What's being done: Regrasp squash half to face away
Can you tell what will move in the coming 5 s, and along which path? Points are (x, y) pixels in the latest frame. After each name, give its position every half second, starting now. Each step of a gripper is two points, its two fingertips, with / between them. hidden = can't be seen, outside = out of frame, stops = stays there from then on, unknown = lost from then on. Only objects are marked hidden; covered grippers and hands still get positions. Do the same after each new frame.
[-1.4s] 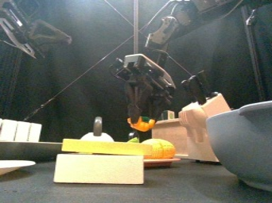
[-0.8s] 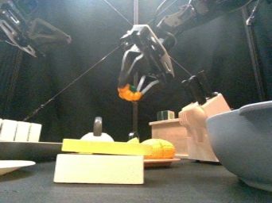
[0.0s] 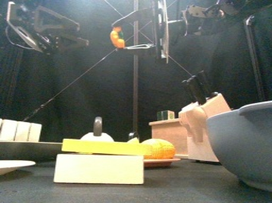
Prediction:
orange squash half: (117, 38) (114, 32) (113, 31) (113, 35) (113, 39) (113, 40) (113, 41) (114, 42) (117, 42) (120, 41) (124, 39)
left gripper: (79, 27)/(88, 43) (89, 28)/(92, 50) (98, 28)/(97, 54) (104, 25)/(105, 53) (111, 23)/(112, 53) (113, 23)/(115, 53) (112, 25)/(112, 48) (113, 28)/(112, 47) (114, 29)/(113, 48) (114, 29)/(115, 48) (115, 29)/(116, 48)
right gripper: (113, 25)/(121, 48) (110, 19)/(114, 43) (108, 18)/(110, 41) (109, 22)/(111, 44) (109, 27)/(111, 48) (109, 28)/(111, 49) (109, 29)/(111, 49) (110, 31)/(113, 51) (113, 31)/(116, 50) (116, 29)/(119, 48) (119, 28)/(122, 47)

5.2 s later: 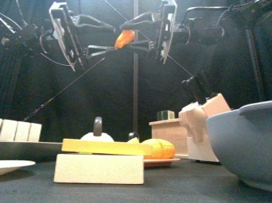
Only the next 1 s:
orange squash half: (125, 39) (126, 43) (126, 47)
left gripper: (115, 29)/(117, 48) (112, 39)/(112, 57) (110, 48)/(108, 66)
right gripper: (120, 28)/(124, 46) (120, 34)/(125, 49) (121, 40)/(126, 53)

